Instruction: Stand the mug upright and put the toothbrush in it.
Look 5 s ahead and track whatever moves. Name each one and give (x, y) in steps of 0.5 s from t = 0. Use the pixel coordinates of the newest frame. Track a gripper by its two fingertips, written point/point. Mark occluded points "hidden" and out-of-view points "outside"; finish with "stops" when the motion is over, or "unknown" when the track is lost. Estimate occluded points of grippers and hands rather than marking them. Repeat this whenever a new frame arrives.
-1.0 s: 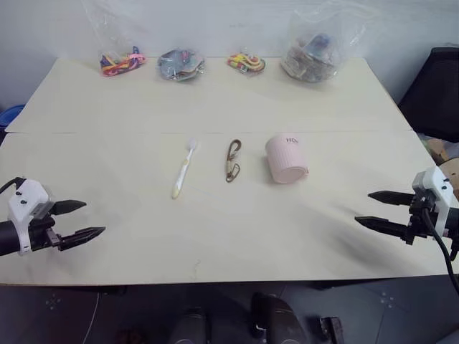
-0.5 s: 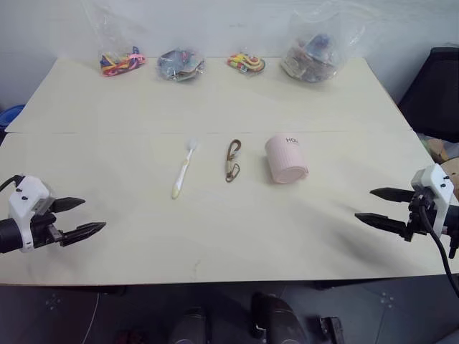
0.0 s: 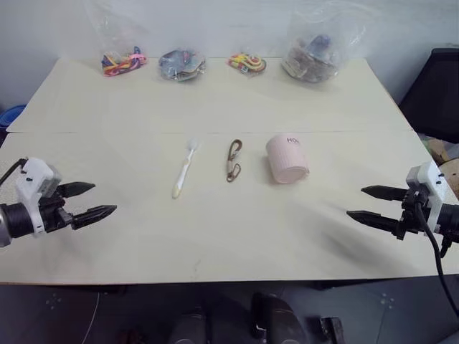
brown strap keychain: (233, 161) (236, 161) (239, 160) (216, 156) (111, 150) (80, 178) (74, 184) (69, 188) (65, 190) stops
pink mug: (287, 158) (290, 159) (292, 159) (293, 160) (286, 158) (287, 158) (279, 158) (268, 158) (253, 155) (219, 154) (230, 179)
white and yellow toothbrush: (184, 168) (187, 168) hidden hidden (184, 168) (185, 169) (180, 169) (177, 170) stops
left gripper: (117, 206)/(95, 185) (198, 183)/(187, 173) (245, 172)/(242, 167) (219, 170)/(216, 165) (117, 162)/(111, 157) (98, 183)/(96, 176) (170, 183)/(165, 161) (214, 179)/(206, 150) (208, 173)/(196, 148) (187, 164)/(173, 141) (194, 173)/(181, 151)
right gripper: (346, 212)/(361, 189) (307, 197)/(327, 168) (281, 188)/(303, 156) (278, 189)/(299, 158) (274, 198)/(290, 164) (273, 198)/(281, 165) (284, 172)/(286, 157) (285, 161)/(285, 156) (270, 150)/(271, 145) (239, 144)/(244, 140) (250, 170)/(267, 154)

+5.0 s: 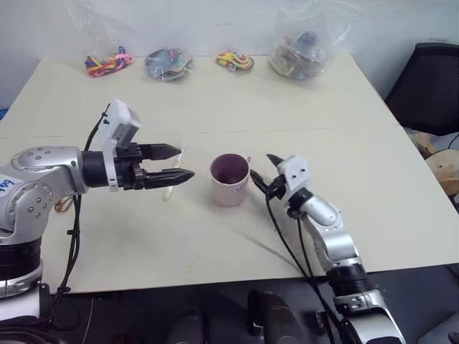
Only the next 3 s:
brown strap keychain: (65, 190) (73, 184) (81, 179) (85, 176) (85, 176) (85, 176) hidden
pink mug: (230, 179) (237, 179) (243, 179) stops
white and yellow toothbrush: (174, 171) (180, 169) (186, 168) (207, 155) (252, 126) (265, 142) (259, 176)
left gripper: (194, 173)/(181, 151) (197, 167)/(188, 153) (199, 161)/(194, 154) (215, 147)/(211, 143) (260, 119)/(254, 115) (260, 118)/(250, 109) (232, 125)/(216, 109)
right gripper: (250, 170)/(267, 154) (264, 170)/(279, 143) (278, 170)/(291, 133) (287, 171)/(301, 133) (295, 172)/(313, 138) (302, 174)/(321, 142) (308, 178)/(325, 148)

